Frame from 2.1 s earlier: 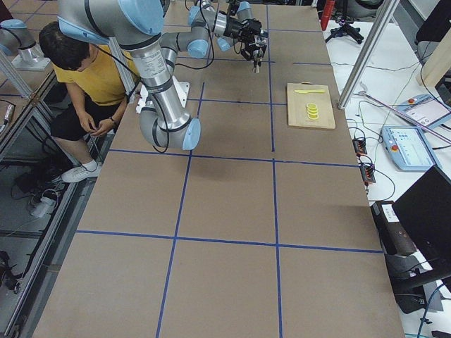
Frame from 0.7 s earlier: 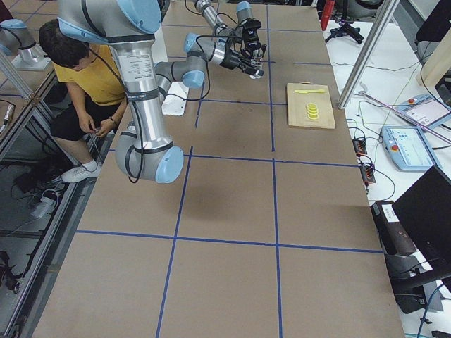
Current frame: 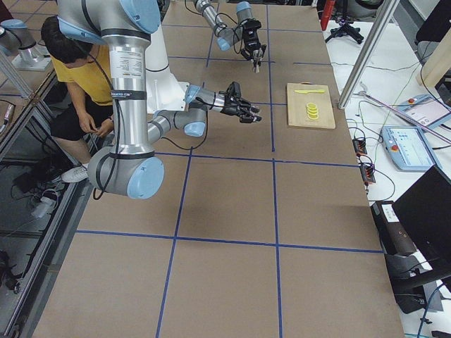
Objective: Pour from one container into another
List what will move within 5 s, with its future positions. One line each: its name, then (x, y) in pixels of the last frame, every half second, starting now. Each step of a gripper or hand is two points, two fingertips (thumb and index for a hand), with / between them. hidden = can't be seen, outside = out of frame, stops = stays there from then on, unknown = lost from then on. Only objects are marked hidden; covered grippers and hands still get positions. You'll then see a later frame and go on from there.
small clear glass cup: (254, 113) (253, 126) (251, 140) (249, 151) (246, 154) (244, 156) stops
robot's right gripper: (259, 110)/(261, 117) (258, 130)/(259, 138) (257, 143)/(258, 150) (254, 150)/(254, 157) (251, 151)/(252, 158) (249, 153)/(250, 160) (248, 154)/(249, 161) (248, 153)/(249, 162) (246, 150)/(247, 163) (248, 138)/(249, 152) (256, 130)/(258, 143)

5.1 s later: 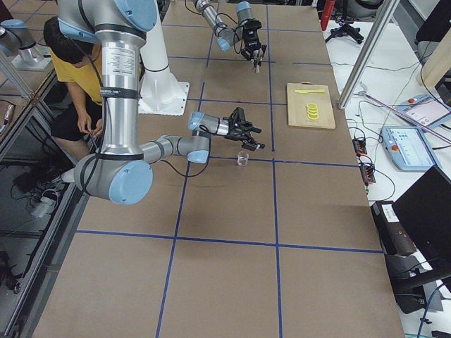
steel jigger: (257, 61) (257, 61) (257, 61) (258, 60) (259, 54) (260, 47) (263, 31) (266, 13) (266, 15) (267, 18) (265, 22)
robot's left gripper: (259, 68)/(255, 69) (258, 68)/(255, 69) (259, 68)/(255, 69) (259, 68)/(255, 69) (263, 60)/(259, 61) (263, 46)/(259, 47) (261, 30)/(258, 31) (268, 16)/(266, 17) (269, 18)/(269, 19) (269, 21)/(269, 22) (266, 25)/(267, 27)
robot's right gripper: (260, 132)/(263, 145) (275, 147)/(280, 163) (278, 173)/(284, 193) (270, 195)/(276, 218) (256, 206)/(259, 230) (255, 206)/(258, 231) stops

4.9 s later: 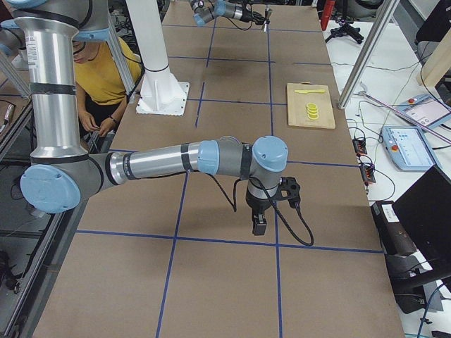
steel jigger: (267, 20) (261, 28) (255, 36) (249, 45) (246, 47) (244, 49) stops
hand on the left: (98, 127)/(93, 131) (95, 127)/(90, 131) (91, 127)/(88, 131) (88, 127)/(85, 130) (87, 126)/(84, 130) (86, 126)/(83, 130) (88, 127)/(84, 130) (93, 128)/(90, 132) stops
robot's left gripper: (267, 24)/(268, 25) (263, 31)/(263, 33) (258, 40)/(258, 42) (251, 48)/(251, 49) (248, 50)/(248, 52) (245, 53)/(245, 54) (244, 53)/(244, 55) (244, 52)/(244, 56) (243, 51)/(243, 57) (243, 46)/(243, 53) (244, 39)/(245, 44)

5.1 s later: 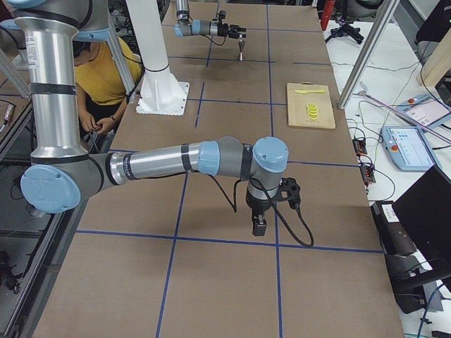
robot's left gripper: (245, 35)/(245, 40) (245, 22)/(244, 29) (246, 19)/(243, 26) (250, 22)/(247, 33) (266, 23)/(261, 36) (295, 6)/(286, 20) outside outside outside outside outside
robot's right gripper: (252, 208)/(256, 232) (252, 208)/(256, 233) (253, 208)/(256, 233) (253, 208)/(256, 233) (251, 209)/(254, 234) (250, 210)/(253, 235) (248, 214)/(250, 240) (243, 221)/(244, 247) stops

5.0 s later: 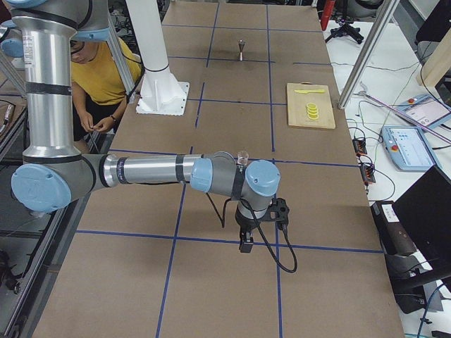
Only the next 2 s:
hand on the right: (95, 127)/(97, 131) (97, 126)/(97, 131) (99, 126)/(98, 131) (99, 124)/(97, 130) (93, 117)/(89, 127)

